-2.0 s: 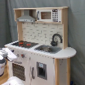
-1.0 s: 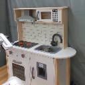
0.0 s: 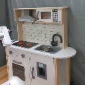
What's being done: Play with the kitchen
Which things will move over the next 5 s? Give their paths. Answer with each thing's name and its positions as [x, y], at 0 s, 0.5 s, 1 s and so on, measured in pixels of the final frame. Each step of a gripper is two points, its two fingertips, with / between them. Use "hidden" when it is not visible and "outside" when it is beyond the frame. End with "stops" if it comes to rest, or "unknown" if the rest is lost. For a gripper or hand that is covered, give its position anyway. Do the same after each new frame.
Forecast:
gripper: [12, 32]/[15, 39] [14, 30]/[15, 37] [17, 28]/[17, 36] [20, 29]/[20, 37] [25, 31]/[23, 39] [30, 35]/[26, 43] [31, 39]/[26, 45] [33, 39]/[27, 45] [36, 39]/[29, 44] [39, 41]/[32, 45] [44, 45]/[36, 48]

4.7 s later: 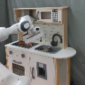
small silver metal pot: [46, 50] [46, 50] [46, 50] [46, 50] [46, 50] [46, 50] [46, 50] [46, 49] [44, 46] [42, 44] [37, 41]
gripper: [41, 42]/[33, 46] [44, 45]/[37, 48] [46, 45]/[39, 48] [47, 45]/[40, 48] [46, 47]/[39, 50] [45, 50]/[38, 51] [41, 51]/[41, 51] [40, 50]/[40, 50] [38, 46]/[38, 46] [36, 45]/[36, 45] [32, 43]/[32, 43]

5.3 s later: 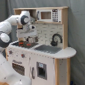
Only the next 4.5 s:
small silver metal pot: [33, 40] [30, 39] [27, 38] [24, 37] [24, 36] [22, 38] [22, 41] stops
gripper: [28, 41]/[28, 41] [23, 39]/[23, 39] [21, 39]/[21, 39] [19, 38]/[19, 38] [18, 38]/[18, 38] [17, 39]/[17, 39] [17, 42]/[17, 42] [16, 42]/[16, 42] [19, 41]/[13, 43] [19, 36]/[13, 38]

